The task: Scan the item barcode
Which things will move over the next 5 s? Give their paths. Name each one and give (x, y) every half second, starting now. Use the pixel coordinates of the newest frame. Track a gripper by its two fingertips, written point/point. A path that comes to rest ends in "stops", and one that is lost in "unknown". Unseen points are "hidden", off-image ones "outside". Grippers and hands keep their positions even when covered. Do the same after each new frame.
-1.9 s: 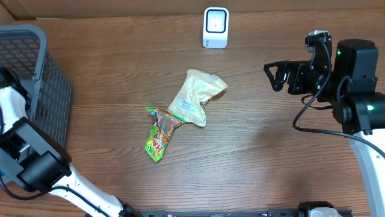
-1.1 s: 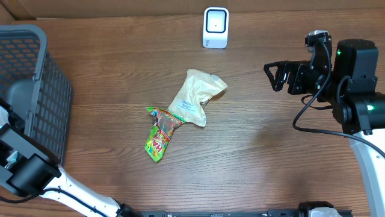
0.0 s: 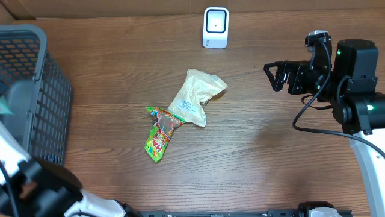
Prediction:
beige snack pouch: (196, 96) (196, 96) (196, 96) (201, 94) (207, 91) stops
teal snack packet: (3, 105) (7, 71) (112, 63) (154, 84) (177, 99) stops
robot's left gripper: outside outside (112, 62)/(112, 62) (170, 90)/(171, 90) (169, 98)/(181, 99) (140, 55)/(154, 56) outside/(20, 73) outside outside outside/(8, 144) (12, 181)/(20, 160)

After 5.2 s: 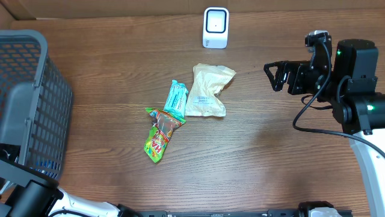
blue Oreo packet: (27, 166) (27, 166) (19, 141) (15, 78) (95, 57) (171, 85) (191, 110) (192, 116) stops
robot's left gripper: (14, 183)/(22, 162) (25, 180)/(30, 166) (26, 151)/(26, 151) outside (108, 45)/(109, 45) (182, 84)/(182, 84) (189, 107)/(198, 107) (186, 89)/(199, 90) (113, 74)/(133, 72) (72, 82)/(96, 75) (85, 95)/(107, 87)
robot's right gripper: (265, 68)/(293, 66) (265, 68)/(293, 66) (265, 68)/(293, 66) (265, 68)/(293, 66) (265, 68)/(293, 66) (265, 68)/(293, 66) (265, 68)/(293, 66) (265, 68)/(293, 66) (263, 65)/(290, 63) (247, 69)/(267, 73) (228, 80)/(243, 84)

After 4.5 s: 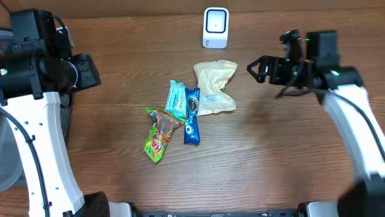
beige snack pouch: (214, 87) (215, 87) (216, 89) (221, 106) (237, 109) (237, 109) (234, 105) (233, 102) (248, 99) (245, 125) (236, 114)
robot's left gripper: (73, 82)/(96, 74) (84, 95)/(107, 87) (96, 85)/(122, 78) (96, 84)/(127, 76) stops
robot's right gripper: (248, 69)/(269, 71) (230, 79)/(245, 83) (218, 98)/(231, 102) (227, 119)/(227, 119) (248, 98)/(264, 105) (253, 103)/(273, 115) (244, 101)/(256, 106) (248, 98)/(248, 98) (261, 95)/(261, 95) (262, 118)/(262, 118) (224, 99)/(242, 100)

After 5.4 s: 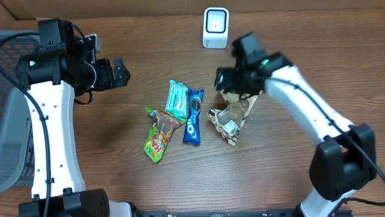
beige snack pouch: (232, 110) (232, 110) (233, 113) (235, 117) (235, 118) (235, 118) (233, 106) (233, 96) stops
robot's right gripper: (219, 81)/(243, 85) (246, 95)/(255, 97) (224, 108)/(224, 108) (219, 115)/(223, 114) (216, 82)/(237, 74) (223, 99)/(233, 88) (238, 91)/(238, 91) (253, 106)/(268, 112) (256, 65)/(279, 70) (230, 73)/(247, 59) (228, 92)/(240, 79)

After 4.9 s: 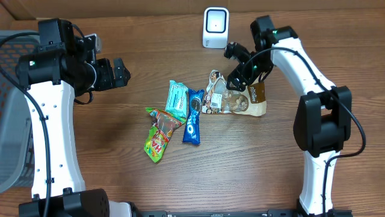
beige snack pouch: (235, 95) (238, 101) (238, 106) (233, 108) (235, 97) (238, 79) (239, 56) (239, 39) (238, 32) (238, 25) (231, 23)
robot's right gripper: (228, 88)/(241, 74) (231, 105)/(245, 98) (225, 104)/(239, 101) (229, 105)/(230, 104) (232, 95)/(232, 95) (241, 67)/(241, 67) (238, 45)/(238, 45) (245, 17)/(245, 17) (243, 12)/(243, 12) (242, 16)/(242, 16) (230, 23)/(230, 23)

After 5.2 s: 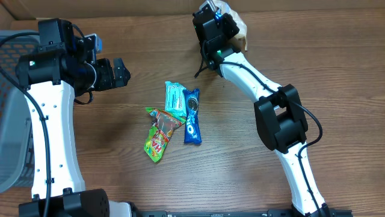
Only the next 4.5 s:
beige snack pouch: (229, 23) (232, 22) (230, 22) (229, 22) (227, 23) (226, 25) (226, 25) (245, 33) (270, 42) (289, 49)
robot's right gripper: (231, 19)/(231, 19) (235, 15)/(235, 15) (236, 17)/(236, 17) (230, 19)/(230, 19) (226, 20)/(226, 20) (227, 24)/(227, 24) (227, 26)/(227, 26) (228, 24)/(228, 24) (258, 10)/(258, 10) (302, 53)/(302, 53)

